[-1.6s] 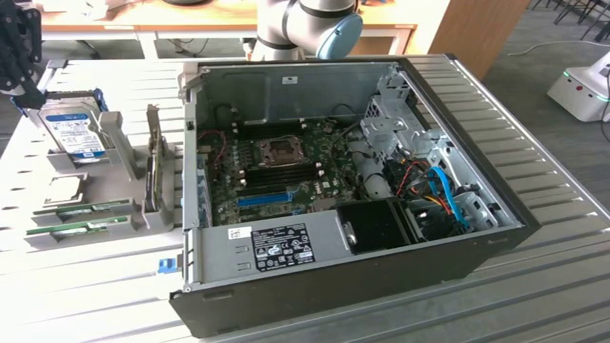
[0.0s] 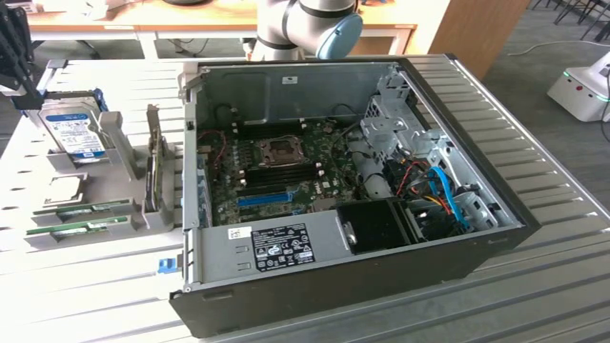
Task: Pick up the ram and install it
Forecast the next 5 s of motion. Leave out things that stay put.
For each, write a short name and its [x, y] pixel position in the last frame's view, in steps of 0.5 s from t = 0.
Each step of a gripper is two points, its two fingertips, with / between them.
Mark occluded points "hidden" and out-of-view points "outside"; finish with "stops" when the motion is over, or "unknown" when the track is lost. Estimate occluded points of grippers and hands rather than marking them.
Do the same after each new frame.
black two-finger gripper: [14, 95]/[31, 106] [13, 96]/[30, 107] [13, 96]/[29, 107] [12, 97]/[29, 108] [11, 97]/[29, 109] [11, 97]/[29, 109] [11, 98]/[28, 109] [10, 100]/[27, 111] [11, 104]/[29, 115] [13, 109]/[33, 119] [15, 114]/[36, 124]

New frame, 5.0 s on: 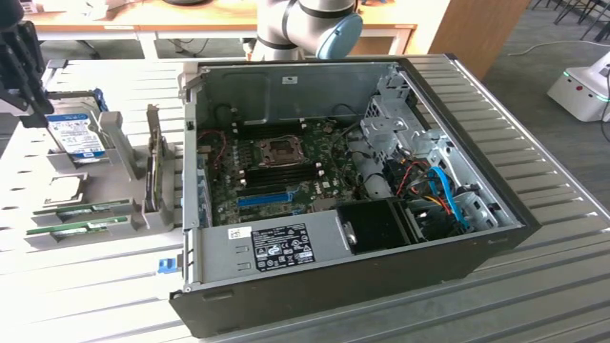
black two-finger gripper: [15, 114]/[36, 124] [18, 119]/[40, 129] [21, 124]/[43, 134] [24, 129]/[46, 139] [27, 134]/[50, 144] [31, 140]/[53, 149] [34, 145]/[57, 153] [38, 151]/[61, 158] [42, 156]/[64, 162] [45, 161]/[67, 167] [48, 165]/[69, 171]

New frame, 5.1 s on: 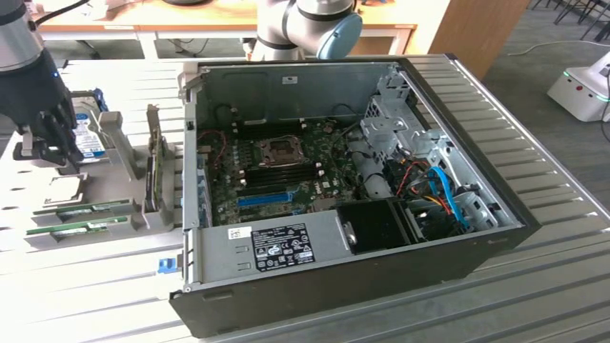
black two-finger gripper: [49, 166]/[70, 171] [51, 168]/[72, 174] [53, 171]/[73, 176] [55, 174]/[75, 178] [56, 176]/[76, 179] [58, 178]/[77, 181] [59, 180]/[78, 182] [61, 182]/[79, 184] [62, 184]/[80, 186] stops

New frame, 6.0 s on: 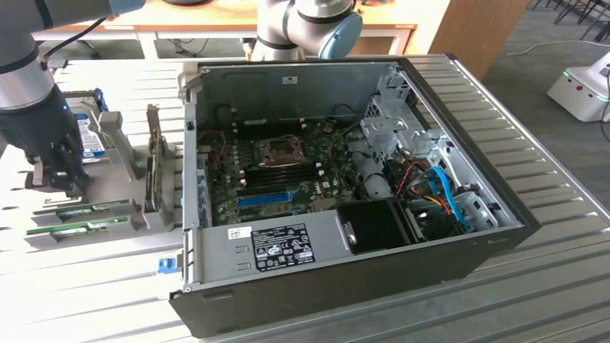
black two-finger gripper: [57, 192]/[76, 193] [54, 197]/[74, 197] [52, 201]/[72, 200] [49, 205]/[70, 203] [46, 208]/[67, 207] [44, 211]/[66, 209] [43, 213]/[65, 212] [43, 213]/[65, 212] [46, 213]/[67, 211] [51, 213]/[71, 210] [56, 213]/[75, 209]

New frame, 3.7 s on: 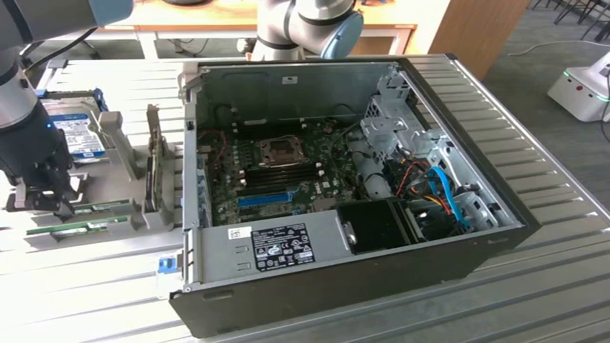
black two-finger gripper: [43, 213]/[65, 212] [48, 213]/[69, 210] [53, 213]/[73, 209] [58, 213]/[77, 208] [63, 212]/[81, 207] [63, 214]/[82, 208] [63, 215]/[81, 210] [64, 216]/[82, 210] [64, 217]/[82, 211] stops

